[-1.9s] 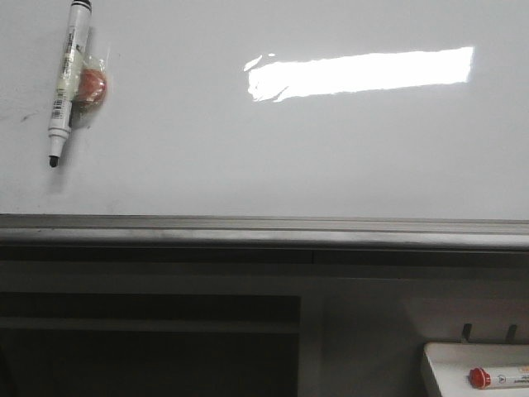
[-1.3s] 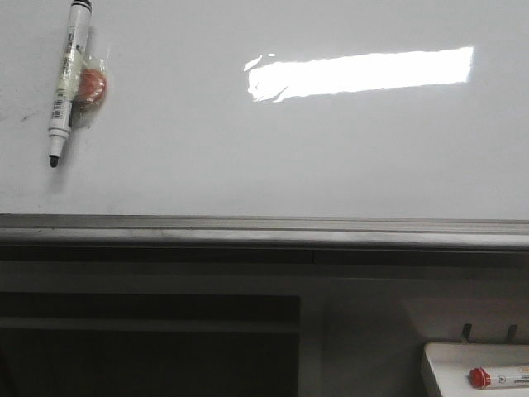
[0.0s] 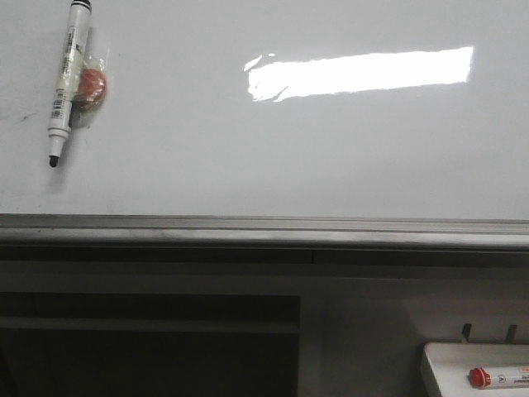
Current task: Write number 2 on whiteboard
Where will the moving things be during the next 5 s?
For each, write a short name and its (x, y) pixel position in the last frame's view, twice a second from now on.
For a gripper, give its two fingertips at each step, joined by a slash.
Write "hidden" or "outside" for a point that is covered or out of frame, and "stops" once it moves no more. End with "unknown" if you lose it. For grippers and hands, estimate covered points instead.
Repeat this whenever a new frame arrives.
black-tipped marker with taped red magnet: (74, 84) (74, 84) (74, 84) (74, 84) (75, 77) (87, 49) (111, 44) (135, 39) (130, 34) (110, 3) (185, 7)
left gripper: outside outside outside outside (87, 111)/(55, 21) (96, 99)/(62, 7) (108, 107)/(82, 15) (119, 114)/(101, 23) (122, 124)/(106, 35) outside outside

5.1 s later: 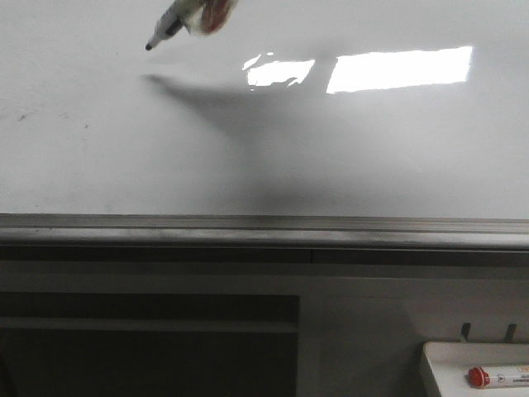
black-tipped marker with taped red magnet: (198, 8) (213, 27) (265, 36) (260, 90) (227, 147) (316, 101) (389, 20) hidden hidden hidden hidden
right gripper: outside (223, 20)/(215, 0) (273, 17)/(266, 0) (266, 68)/(265, 16) (229, 122)/(236, 28) (296, 104)/(335, 8) outside outside outside outside outside

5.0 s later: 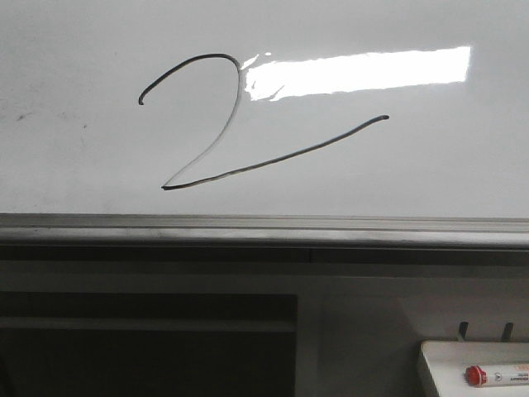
black-tipped marker with taped red magnet: hidden hidden hidden (44, 46) (94, 56) (98, 83) stops
left gripper: outside outside outside (63, 88)/(56, 28) (115, 91)/(116, 34) (133, 88)/(122, 31) outside outside outside outside outside

